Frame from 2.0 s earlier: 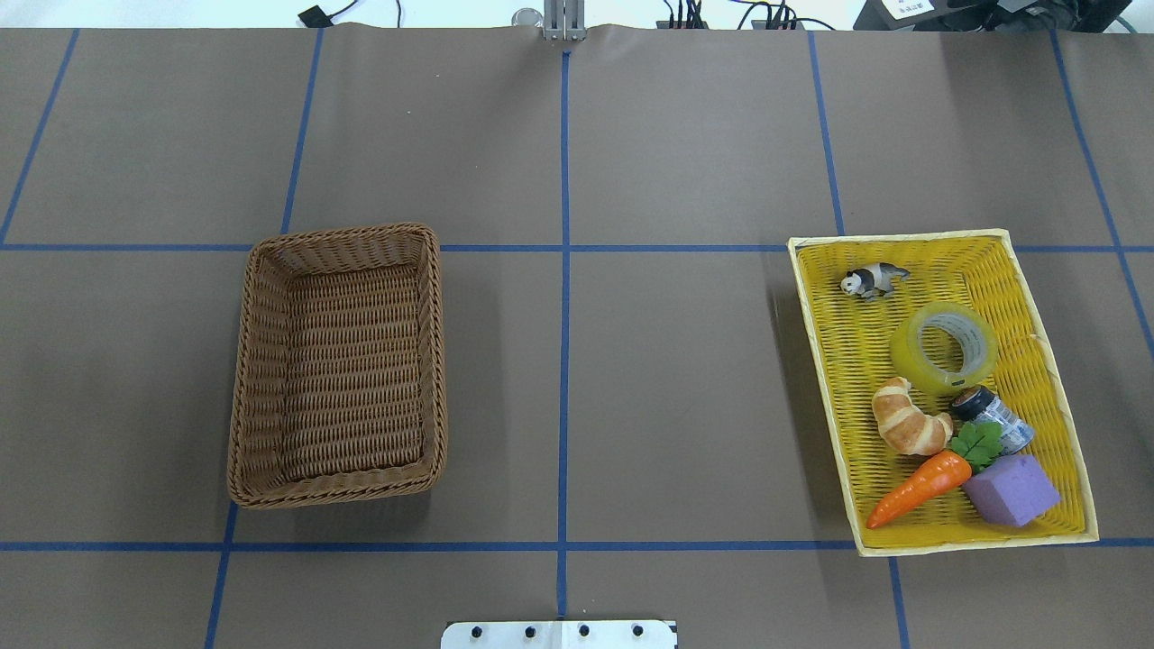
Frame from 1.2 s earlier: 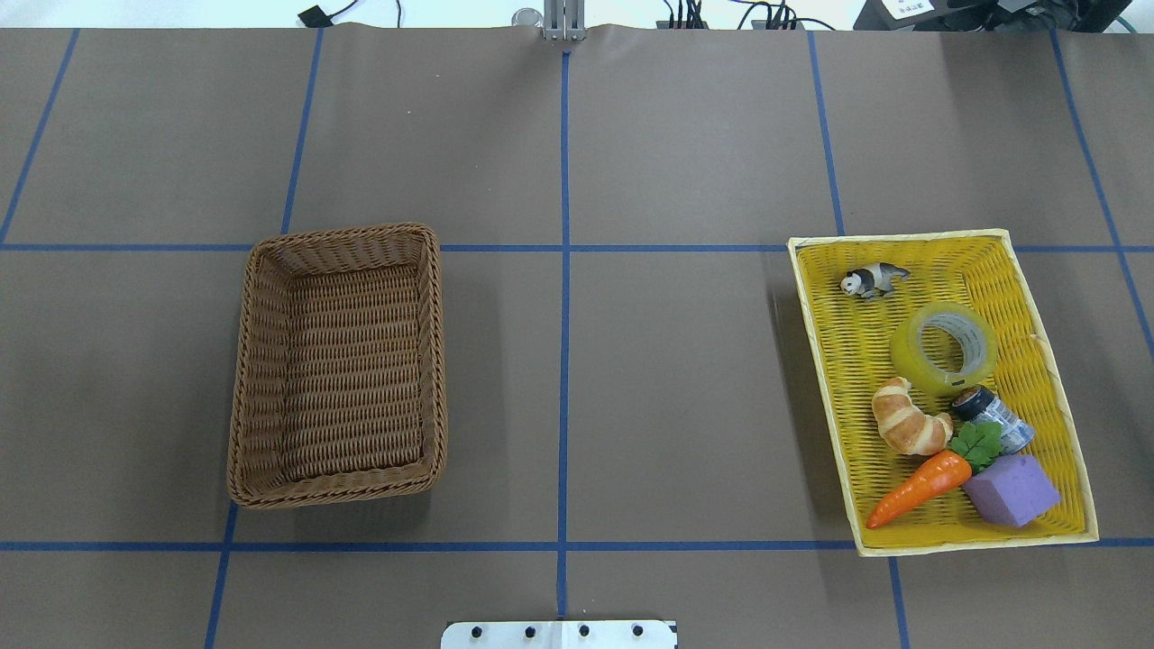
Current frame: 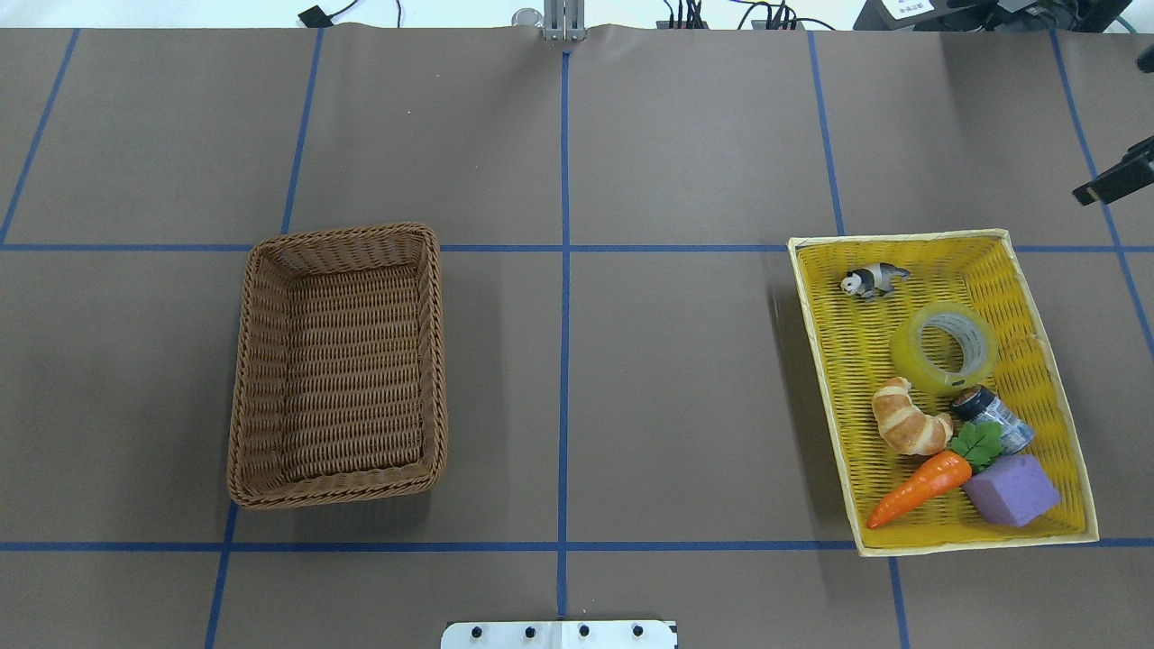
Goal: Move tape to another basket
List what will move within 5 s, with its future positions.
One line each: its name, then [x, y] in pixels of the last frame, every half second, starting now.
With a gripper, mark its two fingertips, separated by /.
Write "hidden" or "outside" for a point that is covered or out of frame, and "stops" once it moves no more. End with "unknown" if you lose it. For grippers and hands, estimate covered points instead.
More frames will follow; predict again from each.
yellow tape roll: [943, 348] [943, 348] [943, 348] [943, 348] [945, 346] [947, 329] [911, 266] [876, 204] [804, 145] [685, 145] [594, 201]
robot's left gripper: outside outside outside outside outside outside outside outside outside outside/[12, 125] [100, 132]/[139, 96]
robot's right gripper: [1082, 196]/[1131, 158] [998, 267]/[1031, 229] [964, 311]/[994, 272] [957, 332]/[986, 294] [958, 332]/[978, 306] [961, 320]/[968, 311] [961, 298]/[967, 290] [928, 228]/[937, 221] [832, 127]/[845, 125] [708, 155]/[720, 156] [619, 213]/[631, 219]

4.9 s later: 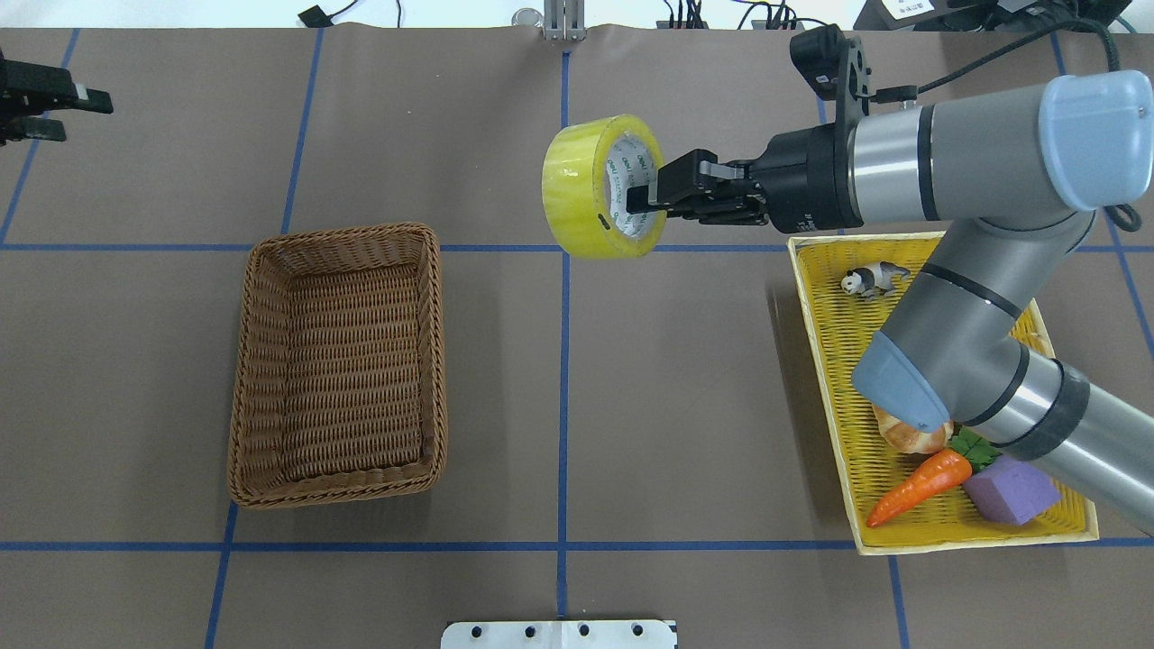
yellow tape roll: [604, 187] [561, 248] [541, 281] [530, 299] [518, 317] [506, 331] [499, 339] [494, 342] [475, 351] [464, 355] [420, 323]
robot's left gripper: [66, 133]/[110, 108] [236, 164]/[264, 102] [293, 201]/[303, 129] [355, 233]/[334, 156] [419, 261]/[390, 179] [447, 287]/[423, 207] [474, 314]/[453, 235] [487, 331]/[469, 260] [480, 319]/[473, 295] [469, 323]/[464, 305] [416, 273]/[410, 255]
robot's right gripper: [630, 202]/[642, 207] [585, 269]/[597, 276] [568, 297]/[580, 305] [560, 301]/[571, 309] [543, 329]/[555, 336] [533, 347]/[545, 353] [526, 355]/[538, 360] [522, 354]/[534, 360] [510, 341]/[545, 359] [516, 333]/[565, 361] [618, 250]/[657, 282]

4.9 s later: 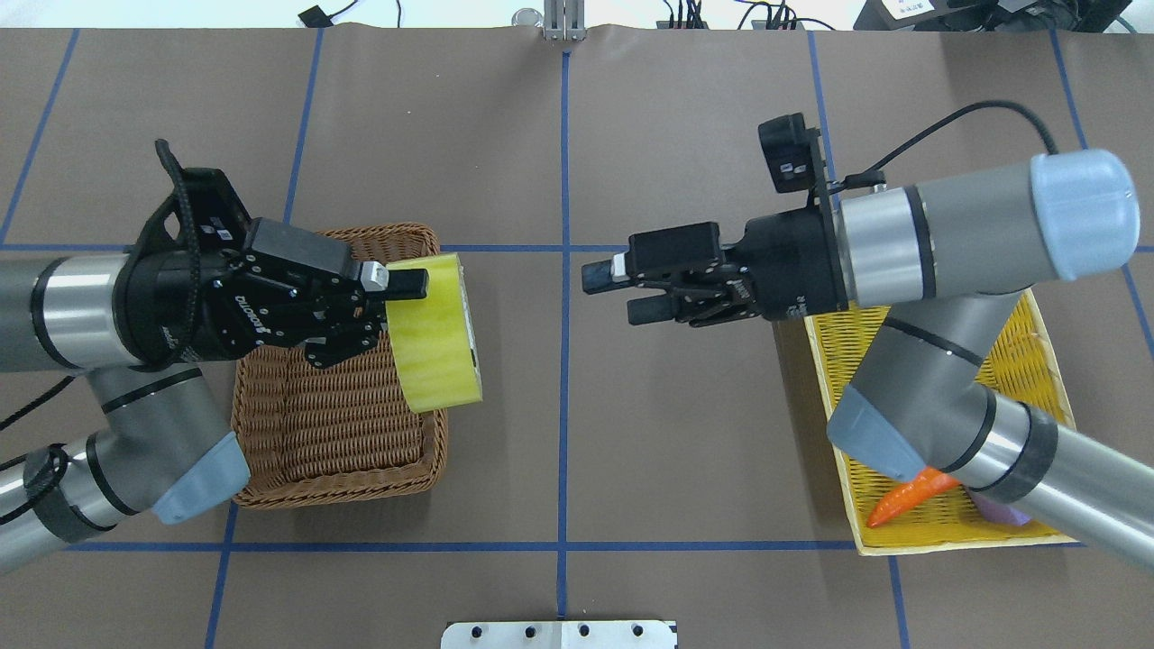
yellow tape roll: [433, 332] [371, 292] [309, 252] [268, 232] [261, 247] [285, 300] [322, 354] [349, 372] [370, 370] stops
robot's left gripper: [434, 298]/[428, 279] [356, 208]/[358, 193] [301, 205]/[309, 194] [290, 219]/[300, 210] [286, 232]/[300, 226] [316, 291]/[332, 288] [364, 358]/[381, 356] [354, 365]/[391, 361] [297, 320]/[371, 314] [96, 223]/[184, 232] outside
robot's right gripper: [587, 278]/[628, 309] [764, 133]/[801, 166] [899, 58]/[944, 74] [966, 38]/[1024, 34] [1035, 76]/[1101, 60] [1070, 140]/[1140, 121] [1096, 194]/outside [1117, 215]/outside [1135, 231]/outside [1147, 213]/outside outside

